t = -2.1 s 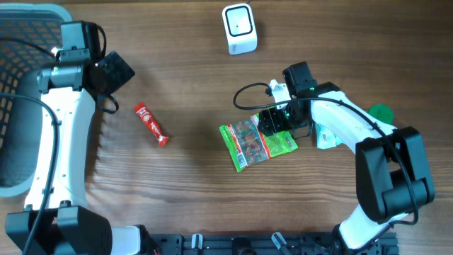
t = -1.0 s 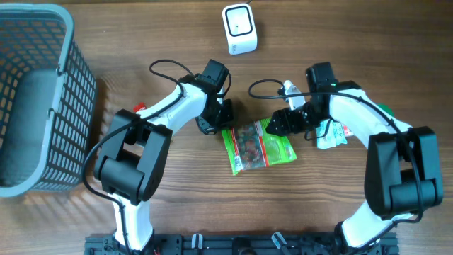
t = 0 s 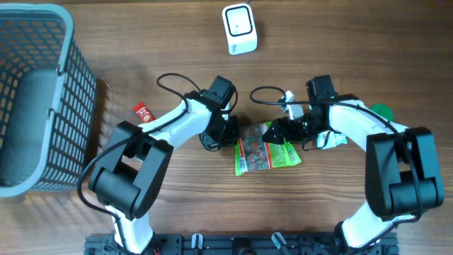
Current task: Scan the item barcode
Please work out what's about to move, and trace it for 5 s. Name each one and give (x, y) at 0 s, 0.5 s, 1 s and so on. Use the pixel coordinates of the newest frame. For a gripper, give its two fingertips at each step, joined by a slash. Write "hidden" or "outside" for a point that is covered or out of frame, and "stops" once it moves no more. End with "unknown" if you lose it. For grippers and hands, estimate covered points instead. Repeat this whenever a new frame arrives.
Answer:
green snack bag: (265, 147) (262, 147) (260, 147) (257, 147) (258, 145) (267, 145) (268, 139) (275, 130) hidden hidden hidden
robot's left gripper: (235, 144)/(235, 144) (238, 143)/(238, 143) (238, 143)/(238, 143) (239, 141)/(239, 141) (240, 139)/(240, 139) (208, 128)/(208, 127) (168, 80)/(173, 79) (140, 80)/(172, 75) stops
robot's right gripper: (263, 140)/(277, 139) (257, 145)/(263, 145) (255, 140)/(260, 142) (250, 139)/(254, 140) (249, 140)/(251, 140) (266, 144)/(266, 144) (271, 135)/(271, 134) (272, 131)/(272, 130) (296, 78)/(296, 78) (263, 34)/(264, 33) (242, 0)/outside

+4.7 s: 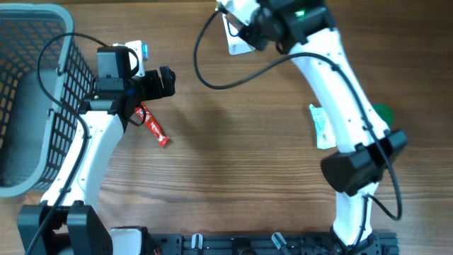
green snack bag: hidden hidden (236, 14) (237, 11) (239, 7) (241, 8) (241, 12) (287, 58) (293, 96) (297, 119) (297, 119)
robot's right gripper: (247, 19)/(248, 18) outside (227, 8)/(227, 7) (228, 15)/(228, 14) outside outside (237, 7)/(237, 6) (282, 59)/(283, 58) (299, 122)/(302, 119) (287, 97)/(310, 84) (223, 89)/(234, 84)

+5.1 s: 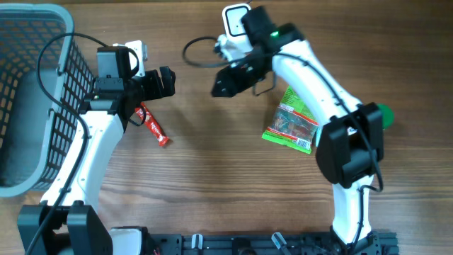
red stick sachet: (151, 125) (151, 125) (151, 125) (151, 125) (151, 125) (151, 125) (151, 125) (162, 119) (181, 110) (207, 121) (203, 133)
robot's left gripper: (141, 81)/(173, 76) (133, 81)/(165, 74) (101, 88)/(131, 73) stops
robot's right gripper: (210, 95)/(221, 90) (183, 118)/(192, 111) (157, 118)/(168, 108) (161, 134)/(166, 129) (157, 132)/(162, 128) (153, 134)/(158, 129) (156, 136)/(160, 132) (159, 135)/(160, 134) (180, 122)/(180, 122) (215, 126)/(215, 126) (209, 141)/(209, 141)

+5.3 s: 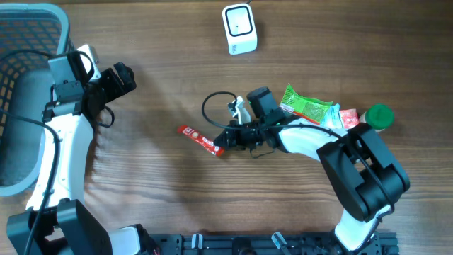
red stick sachet: (200, 140) (202, 139) (201, 138) (200, 138) (198, 141) (199, 141) (199, 142) (198, 141) (197, 144) (188, 150) (182, 152)
robot's left gripper: (101, 88)/(131, 73) (107, 91)/(135, 76) (144, 97)/(152, 90) (186, 129)/(196, 122) (185, 137)/(196, 128) (182, 143)/(193, 134) (187, 139)/(197, 131) (189, 139)/(196, 134) (190, 139)/(190, 139) (181, 142)/(181, 142) (180, 148)/(180, 148)
robot's right gripper: (215, 144)/(215, 144) (215, 143)/(215, 143) (215, 143)/(215, 143) (210, 138)/(210, 138) (207, 133)/(207, 133) (211, 132)/(212, 133) (208, 138)/(214, 138) (206, 145)/(211, 145) (200, 145)/(213, 143) (210, 147)/(220, 138) (193, 164)/(204, 147)

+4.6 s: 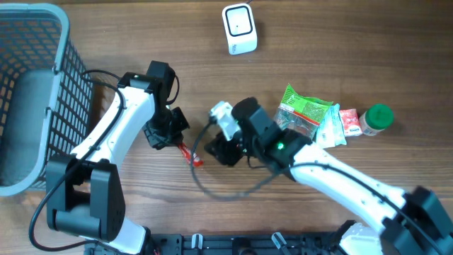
red stick sachet: (186, 151) (182, 152) hidden (202, 135) (200, 138) (200, 139) hidden (202, 145) (196, 158) stops
robot's left gripper: (180, 144)/(180, 144) (180, 148)/(180, 148) (199, 140)/(199, 140) (201, 132)/(201, 132) (201, 139)/(201, 139) (201, 139)/(201, 139) (177, 116)/(204, 102) (161, 110)/(183, 94) (159, 110)/(181, 95) (166, 114)/(179, 106) (182, 134)/(191, 131)
robot's right gripper: (205, 149)/(216, 138) (192, 166)/(203, 149) (193, 166)/(203, 150) (189, 161)/(199, 145) (199, 156)/(208, 142) (206, 151)/(206, 151) (207, 143)/(208, 143) (203, 147)/(204, 146) (208, 149)/(217, 144) (207, 162)/(218, 157) (209, 172)/(220, 171)

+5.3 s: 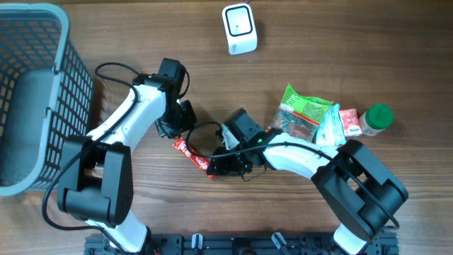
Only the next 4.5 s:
red stick sachet: (195, 158) (193, 157) (206, 127) (246, 69) (244, 64) (243, 60) (238, 64) (228, 72) (251, 62) (268, 64)
robot's left gripper: (183, 134)/(192, 130) (183, 132)/(192, 128) (168, 116)/(177, 111) (154, 109)/(180, 91) stops
robot's right gripper: (208, 173)/(217, 173) (209, 170)/(210, 170) (225, 140)/(226, 140) (279, 85)/(279, 85) (267, 82)/(267, 82) (273, 81)/(274, 80) (272, 81)/(273, 81) (260, 91)/(260, 91) (289, 75)/(289, 75) (273, 88)/(274, 88)

